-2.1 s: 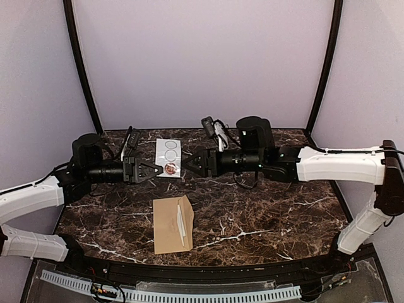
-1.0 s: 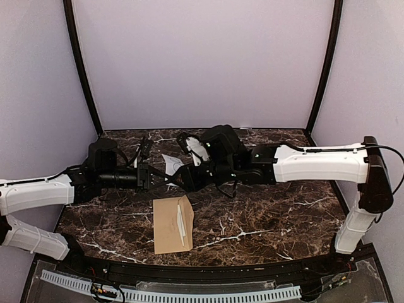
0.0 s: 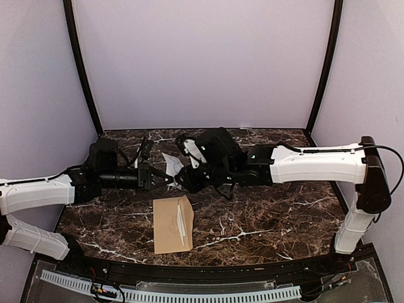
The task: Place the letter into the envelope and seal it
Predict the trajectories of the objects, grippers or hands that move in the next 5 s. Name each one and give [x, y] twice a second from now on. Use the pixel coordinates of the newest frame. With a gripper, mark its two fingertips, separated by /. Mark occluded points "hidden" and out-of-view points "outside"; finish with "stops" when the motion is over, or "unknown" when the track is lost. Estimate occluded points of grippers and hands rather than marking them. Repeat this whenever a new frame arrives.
white sticker sheet: [174, 170] [173, 172] [175, 171] [174, 172] [174, 172] [172, 172] [172, 170] [172, 174] [191, 176] [192, 179] [192, 179]
round copper seal sticker: [177, 180] [178, 180] [177, 179] [177, 180] hidden [176, 180] [180, 178] [203, 171] [215, 177] [221, 181] [225, 180]
robot's left gripper: [172, 180]/[172, 180] [172, 180]/[172, 180] [171, 180]/[171, 180] [171, 180]/[171, 180] [171, 181]/[171, 180] [171, 181]/[171, 181] [170, 180]/[170, 180] [170, 181]/[170, 181] [178, 171]/[184, 168] [172, 181]/[190, 181] [177, 196]/[201, 200]
robot's right gripper: [177, 179]/[181, 177] [177, 179]/[177, 179] [183, 174]/[183, 174] [176, 181]/[184, 177] [173, 181]/[179, 178] [176, 181]/[178, 180] [181, 177]/[181, 177] [206, 170]/[206, 170] [216, 176]/[216, 176] [222, 180]/[222, 180] [227, 179]/[227, 179]

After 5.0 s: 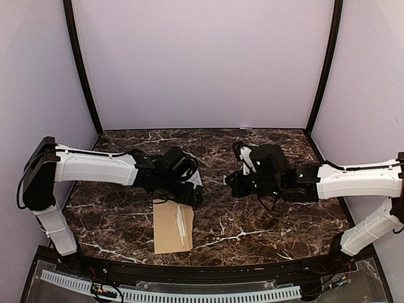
round copper seal sticker: [225, 180] [228, 181] [225, 182] [214, 190] [202, 199] [193, 208] [191, 212] [191, 221] [190, 225] [189, 227] [189, 230]
brown paper envelope: [173, 225] [172, 225] [165, 227] [166, 228] [170, 229] [175, 230] [183, 230] stops
robot's left gripper: [177, 196]/[201, 200] [172, 207]/[197, 214] [165, 219]/[184, 222] [167, 223]/[180, 222] [171, 224]/[178, 224] [177, 224]/[181, 224] [184, 225]/[186, 225] stops
robot's right gripper: [227, 179]/[227, 179] [230, 180]/[230, 180] [226, 180]/[226, 180] [221, 185]/[221, 185] [203, 200]/[203, 200] [192, 207]/[192, 207] [191, 213]/[191, 213] [192, 221]/[192, 221] [191, 225]/[191, 225] [190, 227]/[190, 227] [190, 231]/[190, 231]

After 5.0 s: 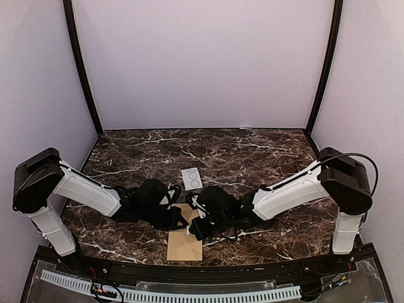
robot's left gripper: [187, 226]/[187, 226] [187, 226]/[187, 226] [181, 224]/[187, 223] [167, 223]/[176, 222] [165, 224]/[175, 223] [166, 223]/[174, 223] [168, 223]/[174, 223] stops
robot's right gripper: [190, 231]/[190, 231] [188, 231]/[188, 231] [186, 231]/[186, 231] [184, 231]/[185, 231] [177, 232]/[185, 229] [174, 227]/[185, 222] [193, 215]/[194, 215] [188, 222]/[188, 222] [188, 224]/[188, 224] [190, 219]/[190, 219] [187, 220]/[187, 220]

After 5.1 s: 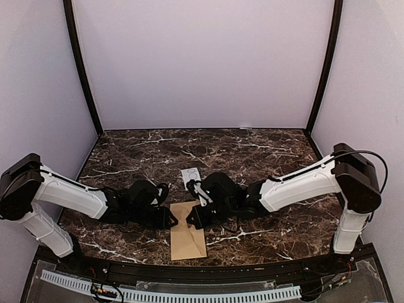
robot's left gripper: [171, 223]/[177, 223] [172, 223]/[177, 223] [172, 223]/[178, 223] [172, 223]/[178, 222] [181, 220]/[184, 220] [184, 227]/[186, 227] [183, 229]/[185, 229] [184, 228]/[185, 228] [183, 228]/[184, 228] [167, 211]/[175, 210] [126, 166]/[144, 160]
robot's right gripper: [187, 220]/[187, 220] [189, 225]/[189, 225] [189, 228]/[189, 228] [188, 229]/[188, 229] [188, 228]/[188, 228] [188, 229]/[188, 229] [188, 228]/[188, 228] [187, 229]/[187, 229] [188, 229]/[188, 229] [193, 223]/[195, 222] [228, 172]/[249, 171]

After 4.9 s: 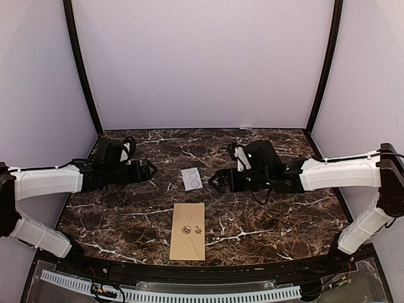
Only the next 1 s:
robot's left gripper: [137, 174]/[155, 169] [84, 170]/[100, 160] [85, 164]/[104, 161]
robot's right gripper: [211, 181]/[232, 179] [291, 154]/[310, 159] [308, 164]/[329, 167]

